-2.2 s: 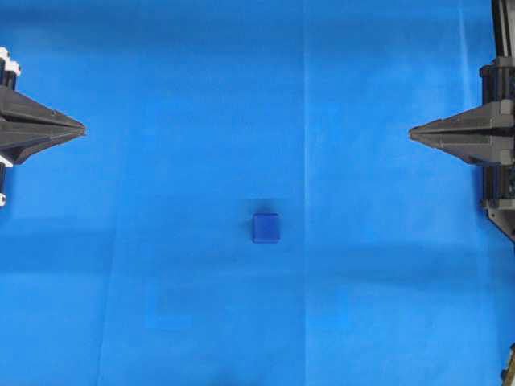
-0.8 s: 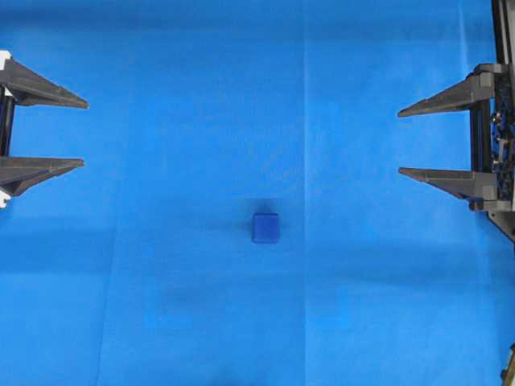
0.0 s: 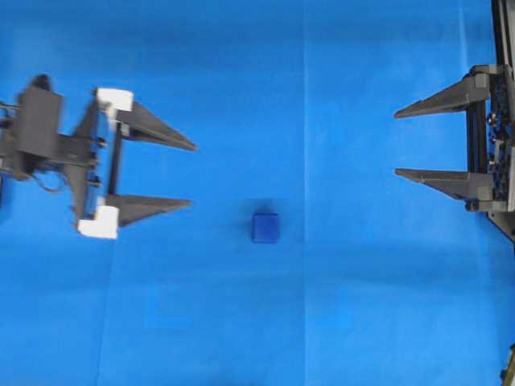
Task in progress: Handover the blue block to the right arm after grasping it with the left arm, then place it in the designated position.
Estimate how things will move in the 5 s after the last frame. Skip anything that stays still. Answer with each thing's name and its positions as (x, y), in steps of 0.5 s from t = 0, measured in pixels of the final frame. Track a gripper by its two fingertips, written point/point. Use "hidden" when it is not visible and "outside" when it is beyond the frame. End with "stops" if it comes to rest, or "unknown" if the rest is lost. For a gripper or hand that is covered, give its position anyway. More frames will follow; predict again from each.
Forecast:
robot's left gripper: (195, 142)/(186, 210) (277, 162)/(270, 232) (296, 173)/(289, 240) (281, 193)/(278, 255) (273, 196)/(269, 257) (273, 196)/(269, 256) (273, 196)/(269, 256) (273, 204)/(270, 260) (274, 213)/(272, 264) (273, 214)/(272, 263) (272, 224)/(271, 253)
robot's right gripper: (404, 179)/(399, 108) (403, 176)/(399, 105) (402, 176)/(398, 105) (402, 176)/(398, 105) (401, 177)/(397, 106) (400, 177)/(396, 106) (400, 177)/(396, 106) (397, 178)/(393, 108) (393, 179)/(389, 110) stops

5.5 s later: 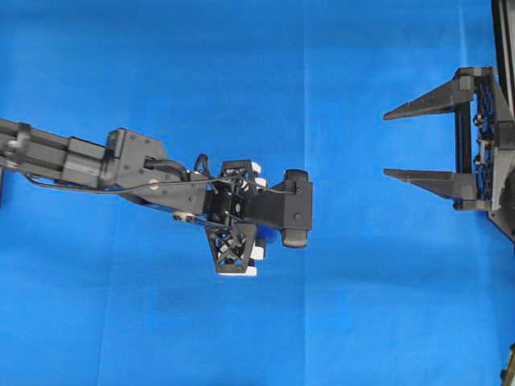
blue block: (266, 228) (253, 217) hidden hidden hidden hidden (244, 198) (231, 182) (221, 169) stops
robot's left gripper: (270, 222)/(269, 252) (266, 210)/(265, 243) (251, 196)/(248, 233) (250, 195)/(247, 232) (250, 195)/(248, 232) (250, 195)/(247, 232) (252, 194)/(249, 231) (238, 168)/(235, 207) (229, 154)/(225, 193) stops
robot's right gripper: (390, 179)/(387, 110) (390, 179)/(387, 110) (390, 179)/(387, 110) (390, 179)/(387, 110) (390, 179)/(387, 110) (390, 179)/(387, 110) (390, 179)/(387, 110) (390, 178)/(387, 109) (390, 177)/(387, 108) (387, 181)/(383, 109) (384, 193)/(382, 129)

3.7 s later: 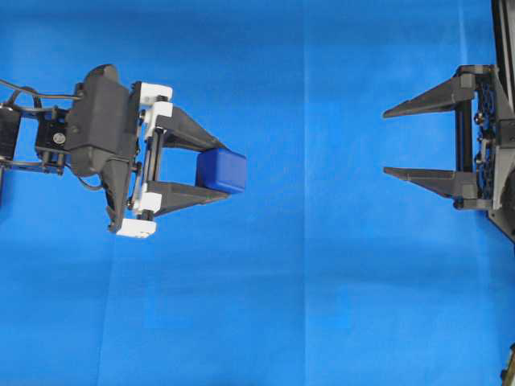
robot's right gripper: (390, 177)/(387, 108) (389, 177)/(386, 108) (385, 191)/(380, 118) (383, 191)/(385, 140) (379, 188)/(383, 154) (378, 188)/(382, 155) (378, 188)/(382, 155) (378, 188)/(381, 154) (348, 189)/(345, 156) (277, 191)/(263, 157) (221, 190)/(198, 157)

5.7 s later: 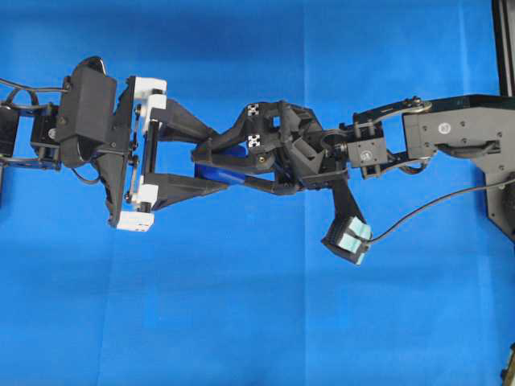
blue block: (220, 164) (220, 163) (219, 161) (249, 159) (278, 157) (305, 154) (329, 151) (333, 150) (334, 147) stops
robot's left gripper: (229, 149)/(226, 188) (228, 149)/(225, 187) (230, 136)/(224, 203) (230, 135)/(224, 205) (214, 130)/(207, 201) (196, 127)/(188, 198) stops
robot's right gripper: (212, 179)/(195, 159) (211, 174)/(197, 157) (211, 172)/(197, 154) (212, 172)/(197, 155) (261, 170)/(249, 153) (316, 162)/(308, 142) (317, 165)/(309, 141) (320, 170)/(315, 132) stops

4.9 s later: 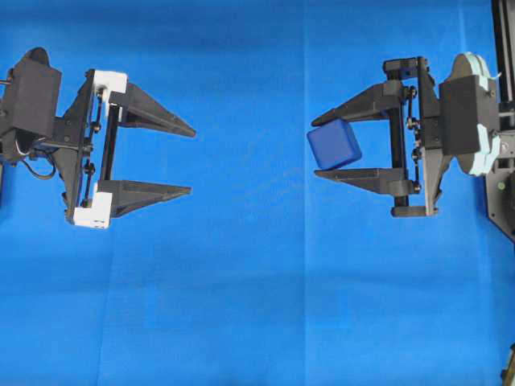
blue block: (334, 145) (334, 145) (335, 143) (340, 142) (349, 146) (352, 147) (350, 149) (328, 165) (290, 199) (272, 220) (263, 232)
robot's right gripper: (319, 169)/(317, 131) (319, 168)/(317, 131) (320, 166)/(319, 129) (325, 164)/(326, 128) (336, 169)/(339, 136) (336, 169)/(339, 136) (335, 169)/(339, 136) (310, 188)/(312, 156) (277, 222)/(277, 194) (262, 243)/(261, 217) (255, 256)/(254, 230)

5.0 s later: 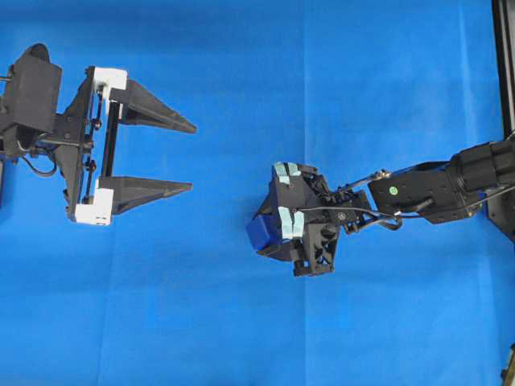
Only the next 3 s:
blue block: (263, 232) (263, 236) (279, 235) (286, 235) stops
robot's right gripper: (255, 256)/(254, 230) (254, 259)/(252, 233) (254, 267)/(252, 223) (264, 244)/(264, 197) (298, 212)/(299, 157) (328, 193)/(329, 135) (337, 188)/(334, 131)

